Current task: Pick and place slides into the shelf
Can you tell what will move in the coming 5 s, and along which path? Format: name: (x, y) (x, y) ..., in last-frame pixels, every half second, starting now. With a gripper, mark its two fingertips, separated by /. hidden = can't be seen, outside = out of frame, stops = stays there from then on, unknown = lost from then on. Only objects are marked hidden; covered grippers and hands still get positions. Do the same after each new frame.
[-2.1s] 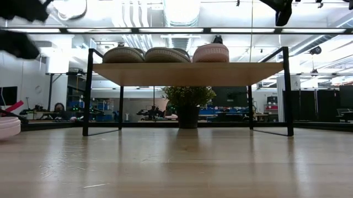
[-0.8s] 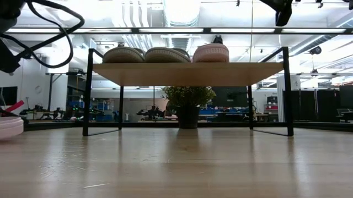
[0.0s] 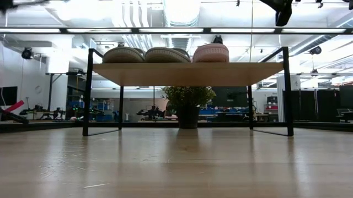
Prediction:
pink slide: hidden (72, 4) hidden hidden hidden hidden (162, 3) (163, 2) (162, 2) (159, 1) (156, 0)

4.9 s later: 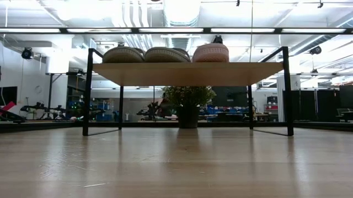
pink slide: (156, 0) (156, 0) hidden hidden hidden hidden hidden hidden hidden (232, 6) (235, 10)
robot's right gripper: outside outside outside outside outside outside outside outside outside outside (243, 3)/(243, 3)

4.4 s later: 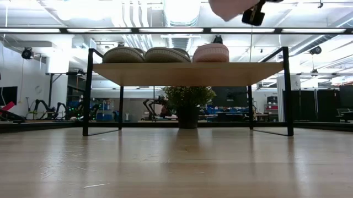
pink slide: (232, 5) (235, 9) (238, 13) (241, 16) (246, 14) (245, 8) (243, 4) (240, 2) (237, 2) (232, 2) (225, 1)
robot's right gripper: outside (243, 2)/(243, 2) (243, 12)/(243, 12) (251, 1)/(251, 1) outside outside outside outside outside outside outside

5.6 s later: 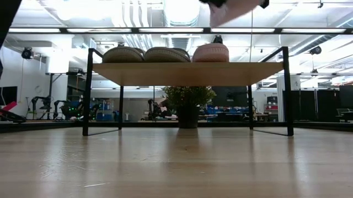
pink slide: (236, 7) (265, 16) (264, 25) (261, 33) (253, 42) (246, 50) (243, 51) stops
pink slide: (211, 54) (211, 54) (211, 54) (210, 54) (208, 54) (205, 55) (202, 55) stops
grey-beige slide: (125, 56) (125, 56) (125, 56) (124, 56) (123, 56) (121, 56) (118, 56) stops
grey-beige slide: (167, 56) (167, 56) (167, 56) (166, 56) (165, 56) (163, 56) (159, 56) stops
wooden shelf with black frame: (188, 85) (188, 85) (188, 85) (187, 85) (186, 85) (185, 85) (181, 85) stops
robot's left gripper: outside (237, 10)/(237, 10) (237, 27)/(237, 27) (234, 29)/(234, 29) (230, 43)/(230, 43) (220, 43)/(220, 43) (215, 44)/(215, 44) (214, 50)/(215, 51) (223, 43)/(231, 47) outside outside
robot's right gripper: outside/(239, 3) outside/(239, 2) outside/(239, 2) outside/(239, 2) outside/(239, 2) outside/(239, 2) outside/(239, 2) outside/(240, 2) outside/(240, 2) outside outside

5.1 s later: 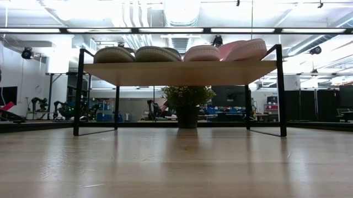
pink slide: (243, 51) (243, 51) (243, 51) (243, 51) (243, 51) (243, 51) (242, 51) (236, 51) (241, 50) (249, 43) (252, 39)
robot's right gripper: outside (236, 19)/(237, 19) (236, 26)/(236, 25) (234, 34)/(234, 31) (230, 44)/(230, 39) (233, 51)/(233, 47) (231, 51)/(231, 51) (226, 50)/(227, 50) (229, 59)/(229, 59) (240, 40)/(240, 40) (238, 50)/(238, 50)

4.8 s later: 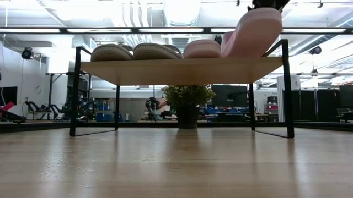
pink slide: (252, 37) (252, 42) (252, 48) (253, 51) (253, 51) (253, 51) (254, 47) (255, 44) (254, 46) stops
pink slide: (202, 50) (205, 51) (209, 53) stops
grey-beige slide: (114, 53) (118, 54) (122, 54) stops
grey-beige slide: (157, 52) (161, 53) (166, 54) stops
wooden shelf with black frame: (181, 83) (184, 83) (187, 84) stops
robot's right gripper: (240, 42)/(240, 42) (237, 45)/(237, 45) (237, 45)/(237, 45) (238, 53)/(240, 53) (238, 48)/(242, 49) (239, 47)/(239, 47) (241, 40)/(241, 40) (241, 45)/(241, 45) (243, 43)/(245, 43) (257, 29)/(261, 30) outside

